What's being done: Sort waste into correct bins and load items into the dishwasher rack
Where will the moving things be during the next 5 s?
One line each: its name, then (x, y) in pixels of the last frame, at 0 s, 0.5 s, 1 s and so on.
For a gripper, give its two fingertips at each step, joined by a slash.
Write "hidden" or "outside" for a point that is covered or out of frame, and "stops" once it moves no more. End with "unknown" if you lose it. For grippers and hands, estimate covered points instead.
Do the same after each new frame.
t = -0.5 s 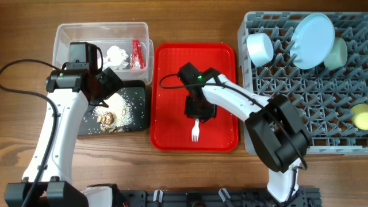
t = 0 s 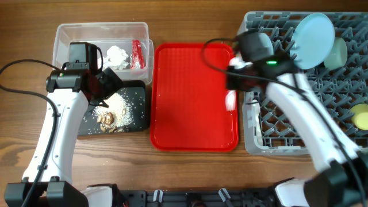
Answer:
white plastic fork: (233, 89) (244, 92) (254, 95) (259, 97) stops
robot's left gripper: (93, 105)/(116, 85) (112, 99)/(138, 85) (132, 88)/(160, 81) (129, 110)/(158, 105) (121, 120)/(150, 121) (119, 121)/(149, 122) (119, 122)/(149, 123) (119, 122)/(149, 123) (119, 122)/(149, 123) (116, 121)/(145, 120) (103, 111)/(131, 111)
robot's right gripper: (233, 82)/(235, 82) (257, 88)/(262, 88) (249, 75)/(270, 74) (249, 104)/(266, 105) (253, 110)/(283, 109) (250, 110)/(280, 109) (257, 98)/(290, 91) (254, 108)/(287, 102) stops

